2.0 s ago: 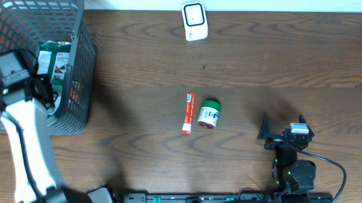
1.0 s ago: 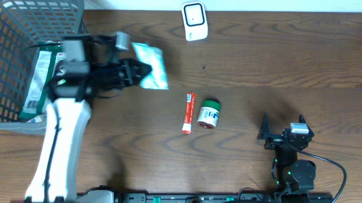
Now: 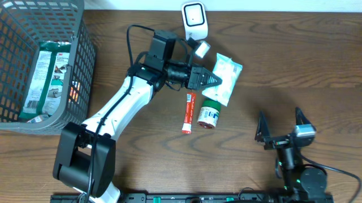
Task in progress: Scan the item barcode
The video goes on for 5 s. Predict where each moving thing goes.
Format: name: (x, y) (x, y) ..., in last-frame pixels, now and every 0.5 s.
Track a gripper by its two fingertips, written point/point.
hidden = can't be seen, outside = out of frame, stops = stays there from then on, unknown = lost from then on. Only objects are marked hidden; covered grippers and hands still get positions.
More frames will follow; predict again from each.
pale teal wipes packet: (223, 80) (220, 73) (208, 66) (215, 70) (216, 72) (223, 80) (243, 102) (245, 114) (237, 118) stops
robot's left gripper: (221, 79)/(221, 79) (218, 74)/(218, 74) (202, 64)/(202, 64) (213, 70)/(213, 71) (213, 71)/(213, 72) (197, 54)/(199, 58) (189, 50)/(191, 53) (189, 49)/(191, 54) (188, 48)/(192, 53) (188, 49)/(191, 53) (186, 56)/(190, 57)
robot's right gripper: (261, 112)/(294, 108) (230, 108)/(248, 88) (230, 98)/(234, 84) (227, 81)/(228, 75) (218, 79)/(218, 78) (230, 85)/(230, 85) (252, 108)/(252, 108) (242, 121)/(242, 121) (231, 120)/(247, 121) (248, 115)/(248, 115) (246, 120)/(248, 121)

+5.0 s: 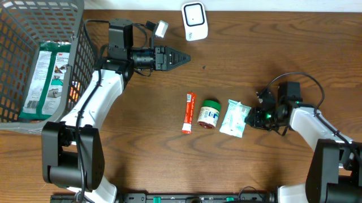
green 3M package: (46, 81) (46, 81) (46, 81) (46, 81) (46, 81) (46, 81) (52, 75) (62, 62) (72, 50) (133, 57) (163, 100)
robot's left gripper: (186, 56)/(190, 57) (182, 70)/(192, 69) (84, 29)/(109, 23) (24, 64)/(48, 48) (47, 84)/(70, 72) (55, 89)/(77, 79) (60, 83)/(61, 82) (43, 62)/(44, 61) (33, 46)/(35, 45) (138, 63)/(140, 63) (164, 92)/(166, 92)
robot's right gripper: (246, 120)/(247, 120) (242, 103)/(263, 107) (242, 106)/(264, 110) stops

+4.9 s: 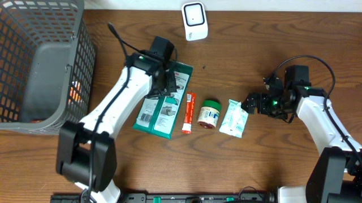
green 3M package: (163, 100) (163, 100) (165, 101) (168, 105) stops
small orange packet: (74, 92) (74, 92) (74, 92) (74, 92) (74, 92) (74, 92) (74, 92) (72, 94) (59, 100) (55, 100) (41, 80)
robot's left gripper: (164, 90)/(166, 90) (156, 83)/(163, 83) (151, 97)/(157, 98) (160, 110)/(165, 109) (148, 66)/(163, 64) (24, 64)/(47, 45) (47, 94)/(66, 78) (65, 101)/(81, 89) (49, 106)/(62, 94) (54, 102)/(58, 99) (40, 80)/(41, 79)

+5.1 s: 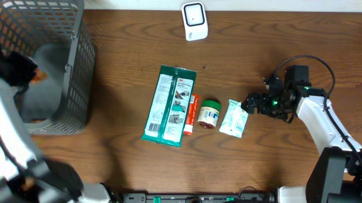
small orange packet: (37, 76) (82, 79) (127, 82) (150, 86) (146, 89) (148, 89) (145, 89) (142, 90) stops
robot's left gripper: (31, 74)/(32, 73) (98, 69)/(100, 68) (153, 89)/(156, 89) (151, 85)/(153, 86) (147, 88)/(148, 89) (149, 88)/(150, 89) (142, 88)/(144, 88) (142, 89)/(146, 91) (142, 90)/(149, 93) stops

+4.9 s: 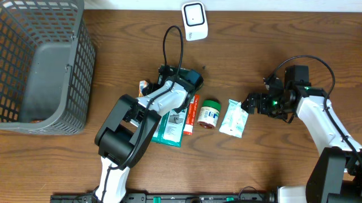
robot's left gripper: (143, 90)/(150, 93) (145, 91)/(152, 93) (147, 91)/(155, 93) (117, 52)/(137, 49) outside/(14, 71) (26, 123)/(38, 101) (33, 125)/(43, 106) (36, 130)/(45, 111) (39, 130)/(44, 120) (41, 131)/(45, 122) (42, 126)/(42, 125)

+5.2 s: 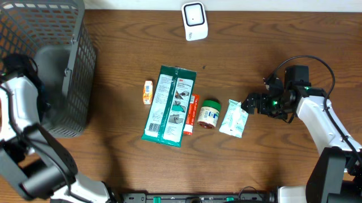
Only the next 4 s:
small orange packet: hidden hidden (79, 63) (101, 77) (131, 97) (132, 103) (131, 107) hidden (131, 111)
robot's left gripper: (34, 118)/(34, 117) (8, 82)/(8, 80) (67, 69)/(68, 68) (117, 90)/(118, 90) (135, 103)/(135, 103) (134, 109)/(134, 109) (132, 112)/(133, 112) (131, 115)/(137, 116) (128, 111)/(137, 114)

